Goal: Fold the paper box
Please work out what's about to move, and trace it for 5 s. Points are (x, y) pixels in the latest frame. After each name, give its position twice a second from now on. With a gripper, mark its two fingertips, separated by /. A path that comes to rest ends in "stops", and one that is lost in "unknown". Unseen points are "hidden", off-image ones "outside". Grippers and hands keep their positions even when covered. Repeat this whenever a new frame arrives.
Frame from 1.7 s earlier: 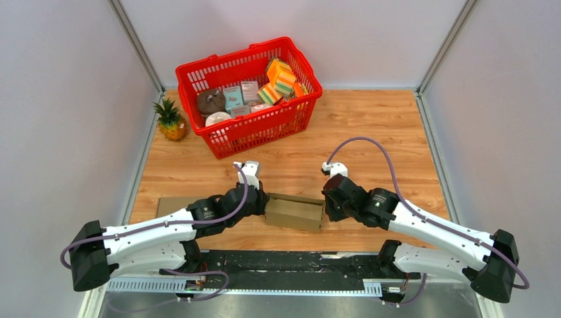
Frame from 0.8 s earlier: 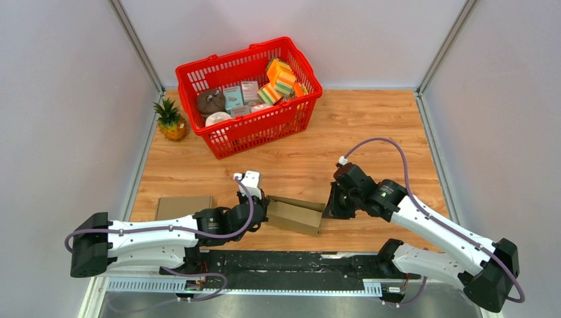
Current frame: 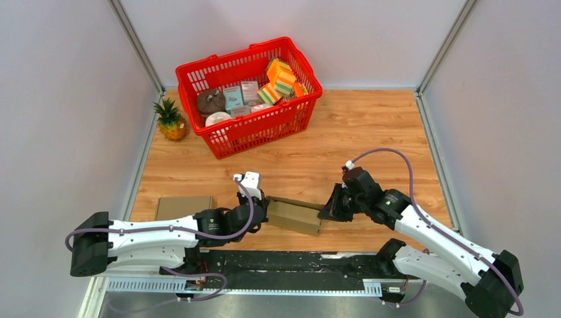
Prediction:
brown cardboard box: (295, 216) (295, 216) (295, 216) (295, 216) (294, 217) (293, 221) (292, 222) (294, 213) hidden hidden (288, 201)
robot's left gripper: (269, 199)/(269, 199) (270, 201)/(270, 201) (270, 201)/(270, 201) (270, 201)/(270, 201) (268, 202)/(268, 202) (269, 203)/(269, 203) (255, 210)/(263, 212) (237, 194)/(244, 193) (249, 181)/(254, 180) (278, 176)/(280, 176) (285, 180)/(286, 180)
robot's right gripper: (319, 216)/(319, 216) (323, 218)/(323, 218) (322, 220)/(326, 221) (311, 210)/(332, 200) (302, 208)/(313, 194) (299, 213)/(301, 210) (297, 221)/(298, 220) (297, 204)/(298, 204) (290, 198)/(290, 197) (291, 199)/(293, 195) (292, 199)/(309, 178)

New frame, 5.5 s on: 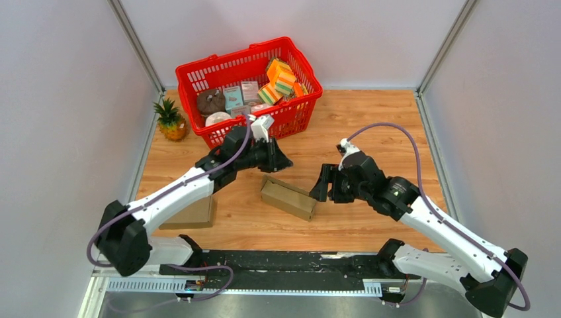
brown cardboard box: (288, 198) (289, 198) (290, 202) (292, 209) (294, 210) (294, 210) (295, 210) (297, 208) (296, 208) (293, 209) (288, 206)
robot's left gripper: (291, 164)/(292, 164) (304, 179)/(304, 180) (302, 183)/(302, 183) (297, 184)/(297, 184) (290, 186)/(290, 186) (275, 198)/(277, 198) (270, 196)/(278, 197) (277, 195)/(280, 195) (278, 195)/(280, 195) (258, 191)/(267, 192) (253, 215)/(264, 214)
robot's right gripper: (311, 193)/(328, 193) (304, 223)/(304, 223) (315, 204)/(316, 204) (319, 200)/(321, 200) (326, 209)/(333, 209) (306, 223)/(325, 218) (311, 209)/(319, 210) (314, 188)/(330, 191) (304, 173)/(316, 178) (301, 185)/(309, 187) (303, 194)/(314, 203)

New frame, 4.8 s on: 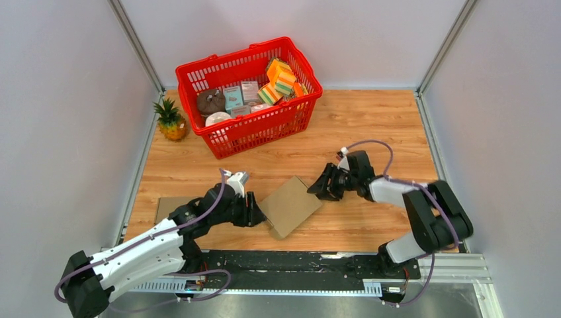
robot's left gripper: (257, 215)/(266, 216) (251, 206)/(262, 204) (249, 205)/(261, 202) (254, 203)/(264, 198) (260, 199)/(269, 193) (263, 198)/(271, 190) (262, 198)/(270, 191) (257, 202)/(267, 193) (265, 199)/(274, 190) (271, 197)/(276, 189) (271, 204)/(273, 193)
robot's right gripper: (308, 190)/(314, 195) (304, 180)/(320, 184) (302, 185)/(307, 186) (308, 185)/(310, 186) (312, 184)/(313, 185) (312, 183)/(314, 184) (312, 182)/(314, 183) (311, 183)/(313, 184) (313, 182)/(314, 183) (312, 182)/(322, 187) (280, 211)/(295, 186)

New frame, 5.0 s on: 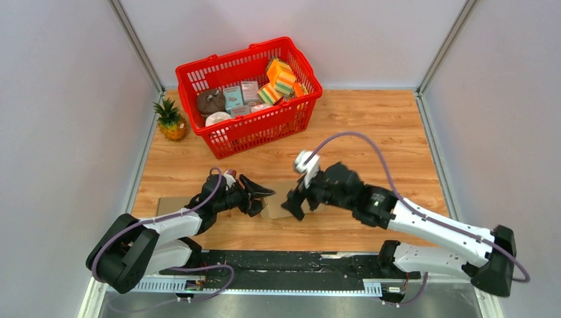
brown cardboard box: (290, 199) (289, 206) (288, 206) (285, 203) (280, 193) (275, 191) (276, 189) stops
robot's left gripper: (271, 203)/(273, 192) (267, 209)/(269, 197) (266, 209)/(268, 193) (257, 211)/(259, 195) (229, 199)/(238, 190) (236, 202)/(250, 200) (242, 195)/(254, 195) (251, 196)/(258, 196) (256, 195)/(262, 195) (254, 197)/(257, 197) (254, 198)/(255, 198)
robot's right gripper: (283, 203)/(299, 181) (283, 225)/(288, 197) (283, 215)/(287, 196) (287, 206)/(290, 195) (277, 191)/(281, 180) (275, 186)/(287, 167) (300, 173)/(313, 166) (299, 176)/(305, 173) (298, 174)/(302, 172) (298, 174)/(302, 172) (299, 165)/(302, 163)

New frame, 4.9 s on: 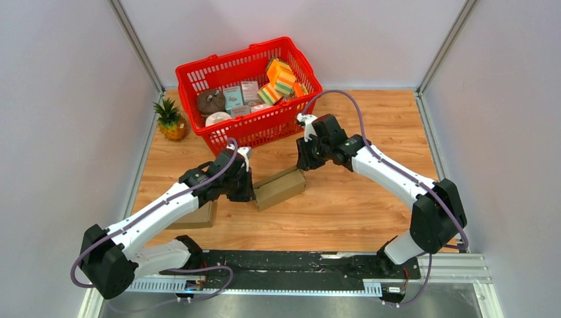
robot's left gripper: (254, 198)/(255, 198) (256, 201)/(256, 201) (251, 199)/(258, 200) (249, 180)/(260, 178) (249, 188)/(254, 187) (254, 190)/(254, 190) (251, 201)/(254, 201) (261, 174)/(262, 174) (262, 187)/(263, 186) (259, 193)/(260, 193) (253, 186)/(258, 185)
robot's right gripper: (298, 166)/(303, 164) (302, 169)/(302, 169) (305, 171)/(305, 171) (305, 171)/(305, 171) (305, 171)/(305, 171) (305, 170)/(305, 170) (305, 180)/(315, 177) (297, 156)/(297, 156) (296, 172)/(296, 172) (300, 177)/(300, 177) (302, 167)/(303, 167)

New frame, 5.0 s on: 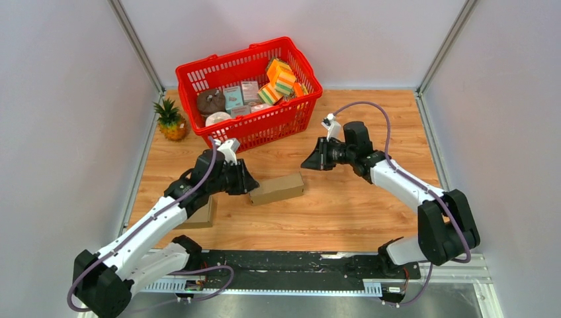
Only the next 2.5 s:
brown cardboard box: (277, 189) (280, 201) (283, 213) (274, 210) (246, 212) (238, 212)
robot's left gripper: (254, 185)/(258, 185) (248, 205)/(254, 205) (245, 205)/(256, 204) (244, 205)/(251, 202) (203, 199)/(221, 193) (204, 182)/(221, 176)
robot's right gripper: (301, 165)/(302, 165) (307, 193)/(308, 192) (304, 198)/(316, 198) (287, 203)/(292, 203) (266, 206)/(269, 206) (261, 208)/(271, 212)

